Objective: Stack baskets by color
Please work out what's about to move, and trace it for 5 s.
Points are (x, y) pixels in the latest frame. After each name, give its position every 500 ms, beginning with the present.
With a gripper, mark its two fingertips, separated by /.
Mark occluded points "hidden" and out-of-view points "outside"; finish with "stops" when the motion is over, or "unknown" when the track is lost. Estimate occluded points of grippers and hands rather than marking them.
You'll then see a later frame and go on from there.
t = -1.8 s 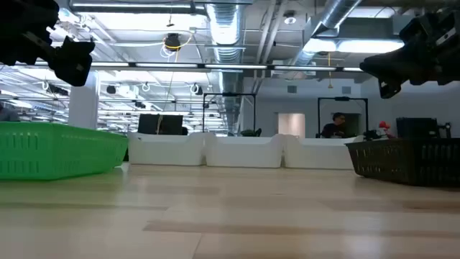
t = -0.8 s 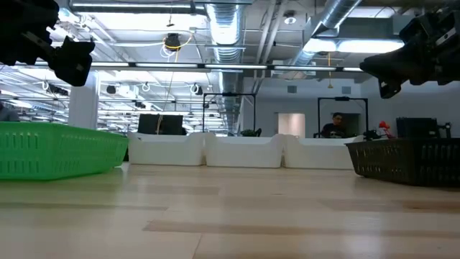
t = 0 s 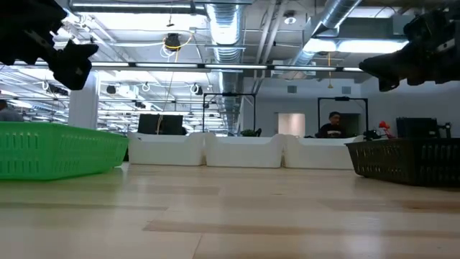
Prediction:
robot's left gripper: (101, 49)/(74, 20) (118, 70)/(117, 48) (112, 79)/(118, 59) (110, 83)/(117, 64) (112, 76)/(118, 56) (109, 4)/outside (107, 2)/outside outside (124, 1)/outside (132, 19)/outside (144, 45)/(152, 29)
robot's right gripper: (364, 64)/(359, 67) (363, 54)/(358, 61) (358, 52)/(355, 57) (353, 60)/(351, 66) (352, 59)/(352, 70) (343, 29)/(346, 39) (336, 68)/(342, 69) (366, 86)/(371, 85) (367, 87)/(371, 87) (340, 111)/(341, 108) (331, 136)/(330, 133)

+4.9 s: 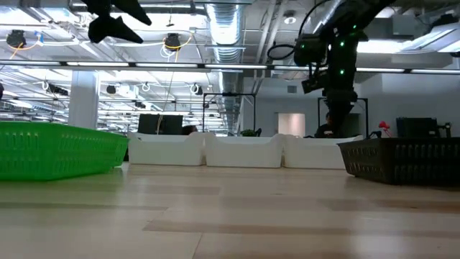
robot's left gripper: (143, 42)/(151, 26) (148, 52)/(156, 39) (148, 54)/(157, 46) (149, 54)/(159, 45) (148, 54)/(159, 45) (149, 54)/(159, 44) (150, 54)/(159, 43) (145, 41)/(153, 29) (137, 54)/(145, 43) (127, 39)/(133, 26) (123, 35)/(129, 21)
robot's right gripper: (334, 133)/(332, 130) (341, 125)/(340, 124) (340, 118)/(340, 117) (333, 117)/(333, 116) (330, 117)/(331, 115) (329, 116)/(330, 115) (323, 115)/(325, 114) (322, 115)/(324, 113) (312, 111)/(315, 110) (315, 133)/(315, 131) (320, 149)/(318, 145)

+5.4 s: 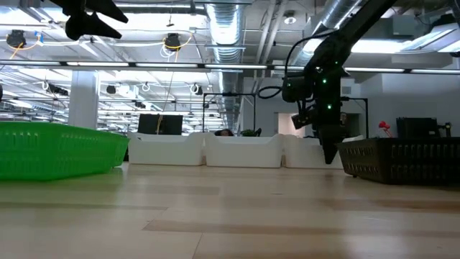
white plastic bin: (323, 152) (328, 138) (329, 112) (297, 85) (253, 90) (236, 103) (241, 117) (248, 124) (252, 129) (252, 134) (249, 138)
robot's right gripper: (328, 164)/(326, 160) (338, 158)/(338, 158) (321, 116)/(321, 116) (287, 96)/(287, 96) (238, 97)/(238, 97) (232, 116)/(232, 116) (239, 133)/(239, 133) (247, 138)/(247, 138) (251, 140)/(251, 140) (253, 146)/(253, 146) (256, 151)/(254, 150)

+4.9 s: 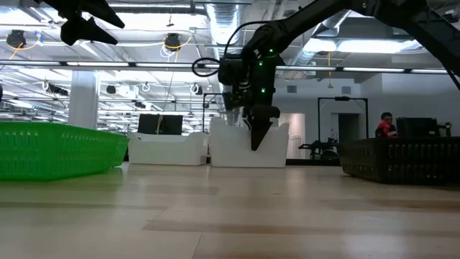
robot's left gripper: (118, 44)/(124, 29) (118, 44)/(124, 29) (113, 49)/(120, 36) (113, 49)/(119, 36) (113, 49)/(119, 36) stops
robot's right gripper: (254, 150)/(253, 150) (250, 131)/(248, 130) (229, 103)/(228, 103) (197, 85)/(198, 85) (174, 69)/(177, 69) (163, 96)/(166, 95) (159, 102)/(162, 101) (174, 107)/(177, 106) (176, 109)/(179, 108) (222, 136)/(220, 136) (220, 146)/(221, 143)

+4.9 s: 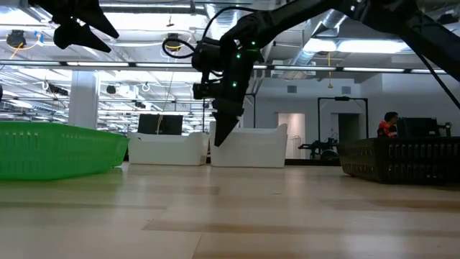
white plastic bin: (167, 149) (167, 149) (167, 149) (167, 148) (166, 148) (170, 137) (185, 104) (202, 65) (249, 79) (260, 103) (256, 122)
robot's left gripper: (111, 52)/(118, 39) (111, 52)/(118, 39) (110, 52)/(118, 39) (108, 54)/(116, 42) (109, 54)/(116, 41) (109, 53)/(117, 40) (117, 35)/(125, 19) (116, 21)/(122, 4) stops
robot's right gripper: (218, 146)/(218, 143) (214, 142)/(216, 139) (168, 107)/(170, 103) (179, 142)/(181, 136) (184, 155)/(184, 149) (181, 145)/(181, 145) (173, 93)/(173, 93) (211, 73)/(211, 73) (272, 78)/(272, 78) (269, 108)/(269, 108) (266, 124)/(266, 124)

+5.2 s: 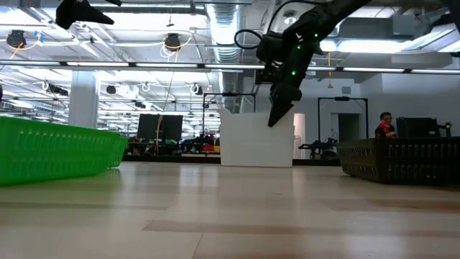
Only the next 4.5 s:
white plastic bin: (257, 142) (259, 142) (259, 142) (259, 142) (239, 141) stops
white plastic bin: (257, 150) (258, 151) (258, 151) (258, 151) (238, 150) stops
white plastic bin: (257, 127) (259, 133) (259, 134) (259, 134) (239, 134) stops
robot's right gripper: (268, 126)/(268, 126) (264, 111)/(264, 111) (297, 90)/(298, 93) (299, 131)/(302, 131) (273, 131)/(277, 131) (304, 84)/(308, 88) (363, 101)/(364, 104) (386, 132)/(386, 131) (377, 132)/(378, 131) (375, 131)/(377, 131)

